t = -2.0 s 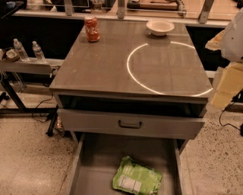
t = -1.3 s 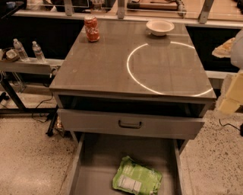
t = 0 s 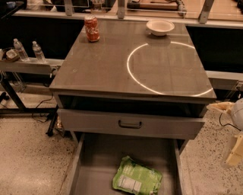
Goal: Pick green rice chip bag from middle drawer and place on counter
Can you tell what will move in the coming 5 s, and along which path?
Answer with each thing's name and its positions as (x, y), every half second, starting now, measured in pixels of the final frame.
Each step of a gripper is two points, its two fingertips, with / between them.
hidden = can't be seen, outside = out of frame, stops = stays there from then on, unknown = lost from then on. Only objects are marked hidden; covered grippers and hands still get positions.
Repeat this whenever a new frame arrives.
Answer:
robot gripper: (207, 107)/(224, 166) (197, 126)/(213, 184) (187, 136)/(201, 191) (177, 142)/(189, 193) (167, 148)/(177, 193) (158, 153)/(163, 193) (148, 156)/(149, 193) (144, 157)/(141, 193) (142, 155)/(138, 193) (138, 157)/(136, 193) (134, 163)/(134, 189)

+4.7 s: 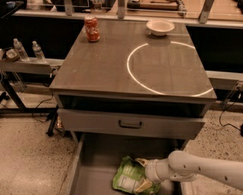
green rice chip bag: (137, 177) (136, 177) (135, 177) (138, 178) (145, 176) (151, 174) (154, 174) (162, 174) (168, 172) (176, 169) (185, 166)
robot gripper: (136, 159)/(134, 192) (134, 164)/(134, 187) (133, 167)/(132, 184) (136, 169)/(135, 182) (143, 168)/(142, 178) (150, 165)/(148, 174) (153, 164)/(150, 173) (159, 165)/(157, 175) (165, 162)/(163, 173) (171, 159)/(170, 170) (180, 154)/(179, 166)

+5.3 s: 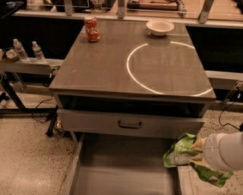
green rice chip bag: (196, 160) (200, 150) (196, 138) (184, 107) (173, 77) (156, 55) (142, 44) (136, 46) (130, 51) stops
robot gripper: (191, 148)/(190, 160) (196, 138)/(195, 150) (191, 128)/(191, 140) (179, 97)/(178, 109) (167, 67)/(167, 80) (152, 46)/(151, 59) (138, 34)/(136, 46) (133, 36)/(131, 47) (127, 42)/(126, 53) (123, 36)/(123, 65) (123, 24)/(128, 75)

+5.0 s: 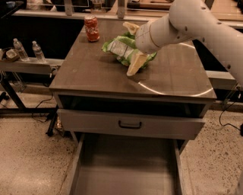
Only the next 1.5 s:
robot gripper: (123, 24)/(128, 75) (134, 17)/(134, 71) (153, 7)/(148, 61) (167, 0)/(159, 54)

